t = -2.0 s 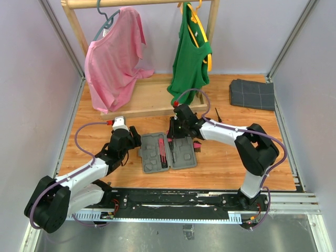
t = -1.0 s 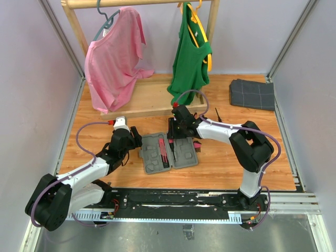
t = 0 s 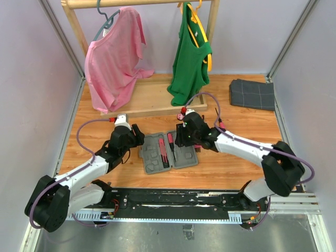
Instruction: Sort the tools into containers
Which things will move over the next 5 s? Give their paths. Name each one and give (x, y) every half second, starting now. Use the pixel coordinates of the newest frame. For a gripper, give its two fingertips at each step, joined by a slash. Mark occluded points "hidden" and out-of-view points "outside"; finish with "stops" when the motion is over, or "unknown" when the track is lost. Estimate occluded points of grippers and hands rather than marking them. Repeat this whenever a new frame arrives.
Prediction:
robot's left gripper: (134, 136)/(143, 134) (150, 131)/(158, 130) (166, 132)/(172, 132) (168, 137)/(172, 137) stops
robot's right gripper: (176, 142)/(182, 141) (183, 149)/(190, 148) (185, 150)/(192, 149) (187, 150)/(193, 149) (187, 150)/(194, 149) (187, 150)/(193, 149) (182, 155)/(188, 154) (176, 157)/(179, 157) (174, 159)/(176, 158) (174, 159)/(174, 159) (173, 160)/(174, 160)

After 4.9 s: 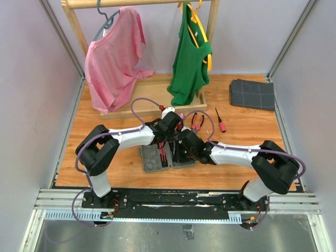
robot's left gripper: (168, 136)/(171, 136) (168, 136)/(171, 136) (169, 135)/(171, 135) (168, 134)/(171, 134) (167, 136)/(170, 136) (169, 137)/(172, 138) (169, 132)/(175, 133) (159, 135)/(166, 136) (155, 135)/(163, 136) (148, 124)/(157, 125) (139, 125)/(150, 126)
robot's right gripper: (173, 160)/(174, 160) (174, 160)/(174, 160) (172, 160)/(173, 160) (173, 160)/(173, 160) (178, 160)/(178, 160) (180, 164)/(183, 163) (188, 153)/(194, 152) (197, 159)/(204, 158) (192, 162)/(198, 161) (206, 145)/(214, 144) (220, 131)/(229, 132)

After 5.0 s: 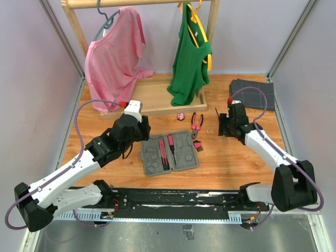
pink-handled screwdriver: (220, 120) (220, 120) (220, 120) (222, 121) (223, 114) (197, 123) (176, 132) (167, 137) (165, 139) (166, 139) (167, 140)
robot's left gripper: (139, 125)/(150, 126) (139, 125)/(149, 127) (139, 126)/(149, 127) (139, 126)/(150, 127) (138, 124)/(150, 126) (145, 117)/(157, 119) (153, 119)/(164, 122) (160, 123)/(166, 124) (165, 123)/(165, 123) (166, 124)/(166, 124) (168, 126)/(169, 126)
robot's right gripper: (220, 131)/(229, 132) (218, 124)/(227, 125) (218, 128)/(225, 128) (220, 128)/(224, 128) (223, 123)/(226, 124) (196, 134)/(199, 133) (172, 149)/(174, 147) (166, 151)/(167, 149) (165, 151)/(167, 149) (167, 150)/(171, 145) (166, 151)/(170, 147)

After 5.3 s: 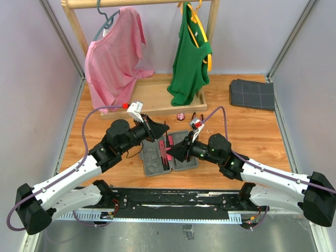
pink-handled screwdriver: (167, 141) (168, 141) (178, 141) (180, 146) (178, 151) (179, 153) stops
robot's left gripper: (168, 126)/(169, 126) (166, 126)/(171, 127) (157, 125)/(166, 126) (145, 130)/(156, 130) (140, 131)/(151, 130) (142, 130)/(153, 129) stops
robot's right gripper: (167, 151)/(169, 148) (168, 151)/(170, 149) (178, 149)/(181, 148) (180, 154)/(183, 153) (177, 157)/(180, 156) (178, 160)/(181, 159) stops

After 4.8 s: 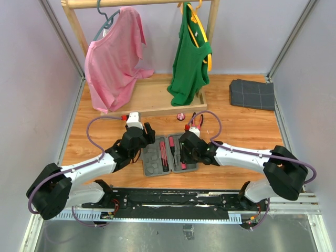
robot's left gripper: (143, 131)/(154, 130) (143, 131)/(154, 130) (143, 131)/(154, 130) (144, 131)/(154, 130) (146, 131)/(156, 131) (164, 131)/(171, 131) (174, 134)/(180, 134) (175, 139)/(178, 139) stops
robot's right gripper: (181, 160)/(184, 160) (178, 161)/(181, 161) (179, 161)/(181, 161) (176, 161)/(181, 161) (182, 155)/(188, 154) (192, 156)/(198, 156) (194, 156)/(200, 156) (193, 156)/(199, 156) (193, 156)/(198, 157) (185, 161)/(190, 160) (180, 164)/(183, 163)

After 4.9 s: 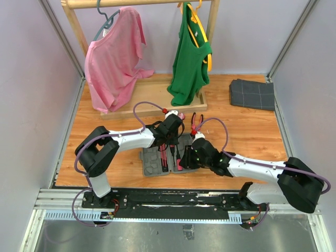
robot's left gripper: (175, 140)/(177, 140) (176, 140)/(178, 140) (176, 140)/(177, 140) (176, 140)/(178, 140) (178, 139)/(179, 139) (178, 139)/(178, 139) (178, 139)/(178, 139) (178, 138)/(179, 138) (179, 138)/(179, 138) (173, 140)/(176, 141) (171, 132)/(176, 133)

